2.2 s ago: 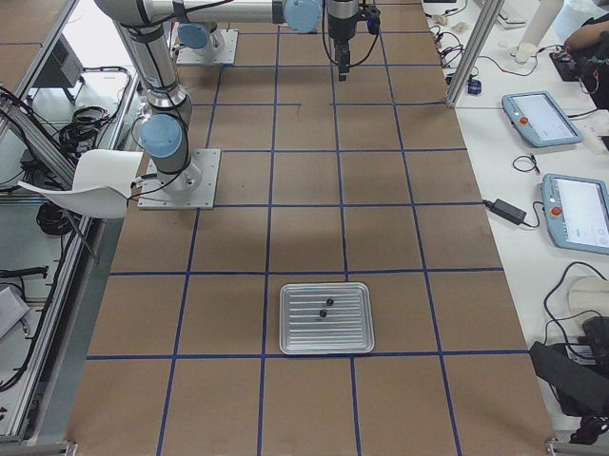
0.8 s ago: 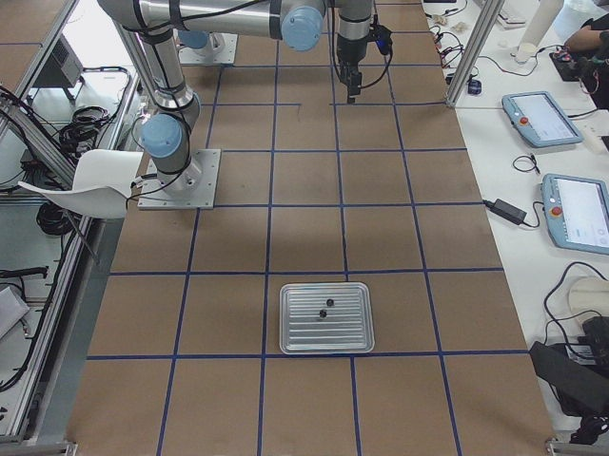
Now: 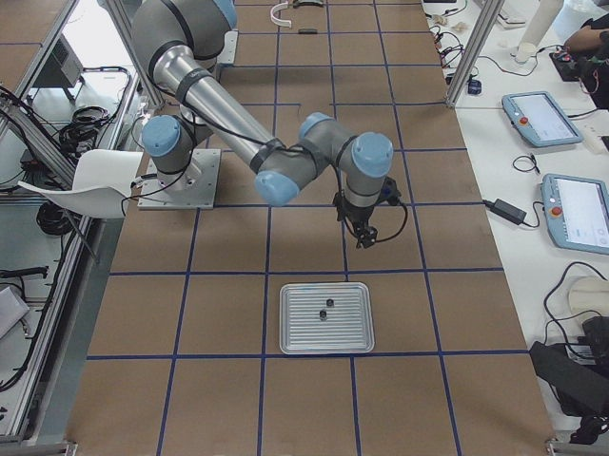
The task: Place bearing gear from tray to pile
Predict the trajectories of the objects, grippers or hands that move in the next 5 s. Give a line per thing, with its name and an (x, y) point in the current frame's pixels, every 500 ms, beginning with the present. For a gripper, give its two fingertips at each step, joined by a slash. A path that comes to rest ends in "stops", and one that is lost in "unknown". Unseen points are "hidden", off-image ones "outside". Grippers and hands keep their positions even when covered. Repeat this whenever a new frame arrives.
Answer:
small black bearing gear: (329, 302) (329, 302) (330, 301) (336, 290) (341, 279) (348, 245) (355, 164) (346, 127) (330, 111) (326, 107) hidden
robot's left gripper: outside outside outside outside outside outside outside outside outside outside (331, 10)/(335, 20)
robot's right gripper: (343, 219)/(360, 244) (328, 274)/(352, 295) (325, 295)/(348, 310) (324, 299)/(344, 311) (330, 300)/(336, 304) (344, 237)/(349, 243) (358, 150)/(362, 155) (342, 116)/(344, 121) (328, 104)/(329, 108) (327, 98)/(329, 108) (346, 109)/(353, 126)

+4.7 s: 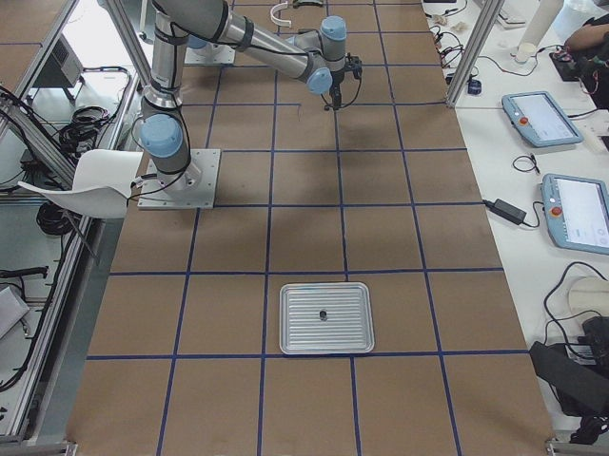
small black bearing gear: (326, 107) hidden (326, 107) (326, 107) (326, 107) (327, 107) (330, 95) (333, 83) hidden hidden hidden
small black bearing gear: (323, 313) (323, 313) (323, 313) (323, 313) (323, 313) (323, 312) (333, 292) (342, 271) (346, 228) (346, 169) (344, 114)
robot's left gripper: outside (333, 25)/(337, 35) (333, 66)/(338, 78) (330, 90)/(334, 104) (327, 99)/(330, 112) (326, 106)/(327, 112) (326, 107)/(327, 111) (330, 93)/(331, 97) (334, 49)/(335, 53) (323, 27)/(324, 30) (310, 15)/(310, 18)
robot's right gripper: (333, 96)/(336, 110) (351, 127)/(360, 146) (339, 207)/(355, 228) (313, 279)/(332, 302) (312, 303)/(333, 323) (317, 307)/(329, 319) (319, 311)/(325, 316) (327, 285)/(332, 291) (346, 214)/(351, 220) (350, 155)/(354, 160) (343, 108)/(345, 113)

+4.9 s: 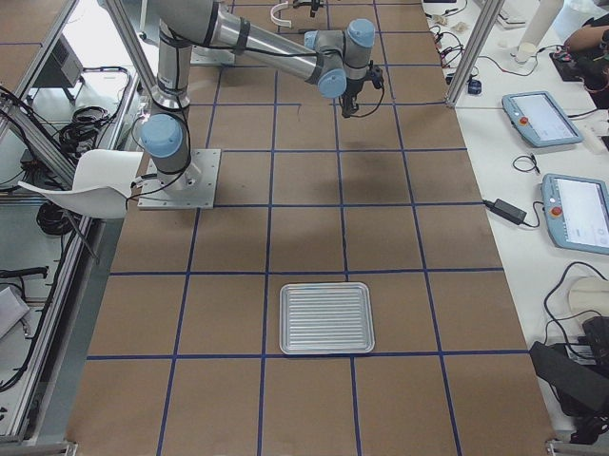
small black bearing gear: (345, 116) (333, 101) (332, 100) (332, 100) (332, 100) (332, 100) (332, 100) (332, 100) (332, 98) (332, 94) hidden
robot's left gripper: (311, 16)/(311, 18) (306, 15)/(306, 18) (317, 10)/(317, 17) (335, 20)/(335, 32) (338, 47)/(342, 58) (334, 73)/(339, 85) (329, 85)/(334, 97) (329, 91)/(333, 103) (330, 95)/(332, 103) (330, 96)/(332, 99) (333, 69)/(333, 73)
robot's right gripper: (344, 111)/(346, 116) (333, 96)/(334, 101) (339, 86)/(342, 99) (341, 73)/(346, 91) (331, 61)/(336, 79) (333, 59)/(338, 76) stops

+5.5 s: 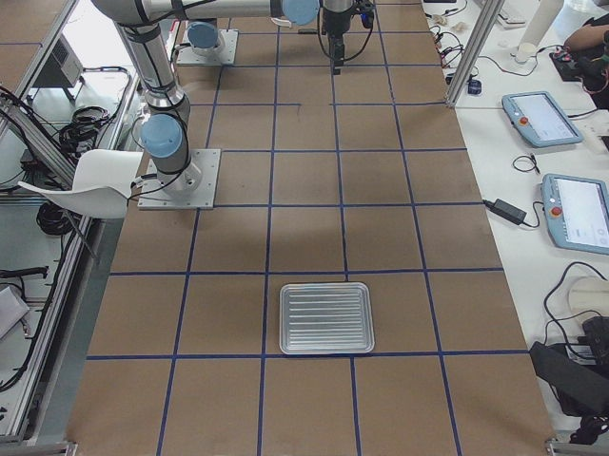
robot's left gripper: (322, 31)/(322, 34) (310, 11)/(310, 14) (301, 11)/(300, 13) (305, 10)/(305, 13) (308, 13)/(308, 15) (310, 9)/(309, 15) (324, 8)/(322, 16) outside/(328, 9) outside outside outside

